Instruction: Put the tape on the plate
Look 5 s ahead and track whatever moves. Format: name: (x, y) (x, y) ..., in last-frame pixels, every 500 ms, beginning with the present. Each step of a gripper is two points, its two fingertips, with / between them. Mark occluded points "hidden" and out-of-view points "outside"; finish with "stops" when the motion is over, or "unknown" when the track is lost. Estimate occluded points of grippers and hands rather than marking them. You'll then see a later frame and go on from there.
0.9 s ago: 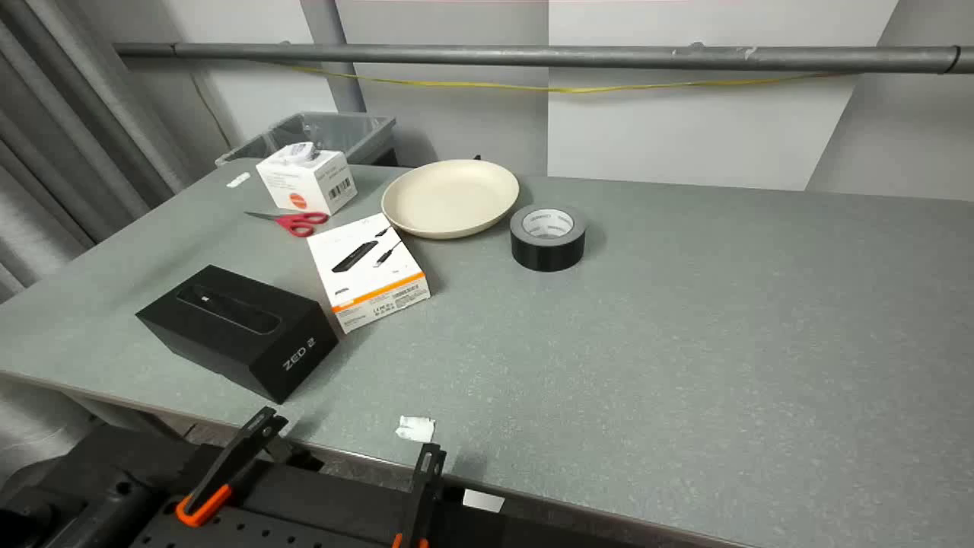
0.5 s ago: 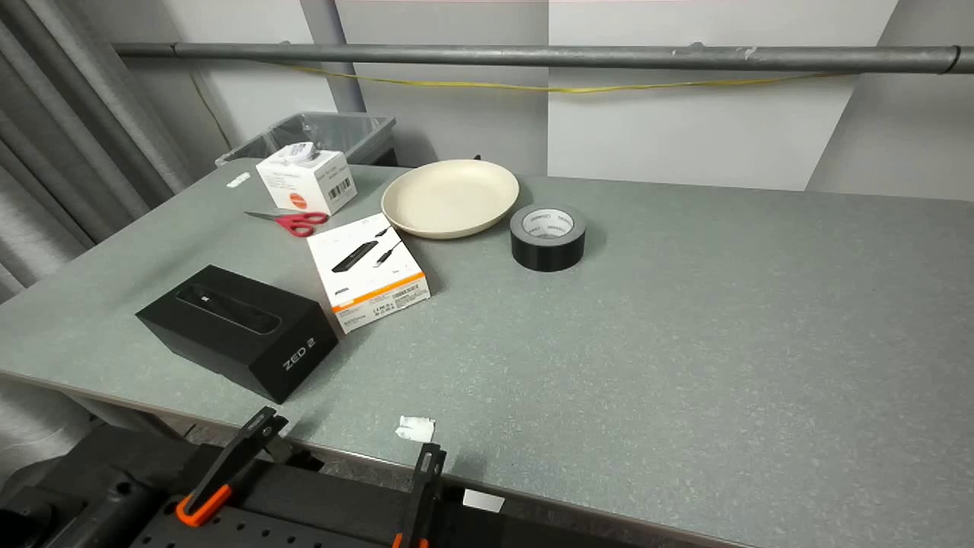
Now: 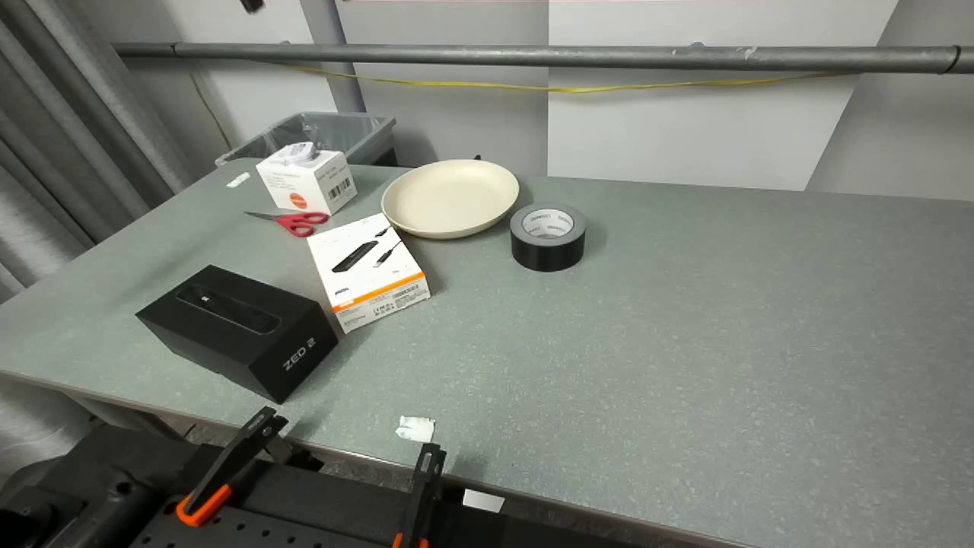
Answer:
black duct tape roll: (548, 237) (548, 237) (548, 237) (548, 237) (548, 237) (548, 237) (557, 228) (505, 194) (444, 156) (441, 167) (447, 186)
robot gripper: (253, 11)/(345, 0) (385, 116)/(461, 115) (418, 145)/(489, 145) (445, 169)/(512, 169) (483, 208)/(544, 211) (505, 226)/(545, 232) (520, 220)/(539, 224) (470, 187)/(486, 190) (410, 150)/(425, 153) (404, 153)/(430, 156) (406, 163)/(446, 165)

